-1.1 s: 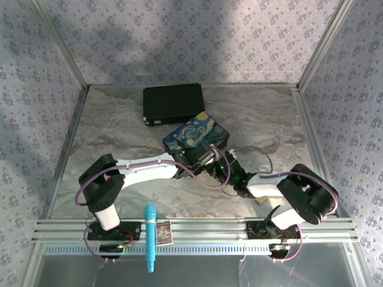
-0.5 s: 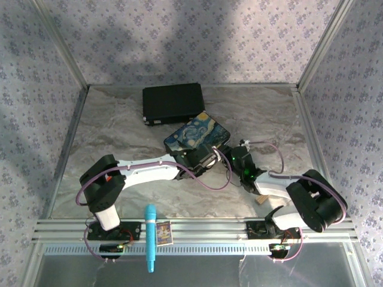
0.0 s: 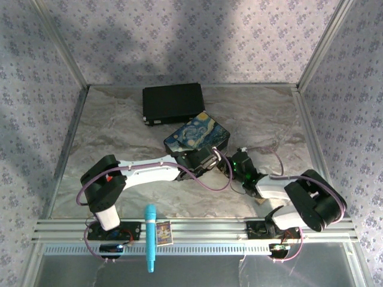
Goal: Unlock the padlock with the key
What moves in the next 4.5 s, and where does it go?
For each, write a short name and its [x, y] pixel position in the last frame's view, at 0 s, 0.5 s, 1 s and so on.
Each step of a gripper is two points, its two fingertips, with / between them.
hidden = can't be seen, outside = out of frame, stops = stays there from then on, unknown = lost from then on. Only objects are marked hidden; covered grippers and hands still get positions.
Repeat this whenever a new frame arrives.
Starry Night painted box: [197, 138] [197, 138] [194, 139] [192, 139] [185, 140] [179, 141] [177, 142] stops
brass padlock with key: [220, 168] [221, 171] [219, 175] [223, 177] [227, 178] stops
robot's left gripper: [195, 159]/[198, 166] [194, 158]/[198, 166] [190, 158]/[194, 166] [190, 158]/[194, 166] [175, 156]/[184, 170] [165, 156]/[176, 172] [142, 152]/[158, 165] [127, 147]/[150, 153] [94, 155]/[116, 149] [106, 144]/[126, 140]
robot's right gripper: [218, 161]/[221, 164] [219, 166]/[222, 168] [215, 173]/[219, 174] [218, 177]/[222, 179] [226, 180]/[232, 181] [225, 181]/[235, 181] [220, 166]/[236, 167] [244, 138]/[265, 142] [263, 145]/[284, 149] [256, 138]/[277, 140]

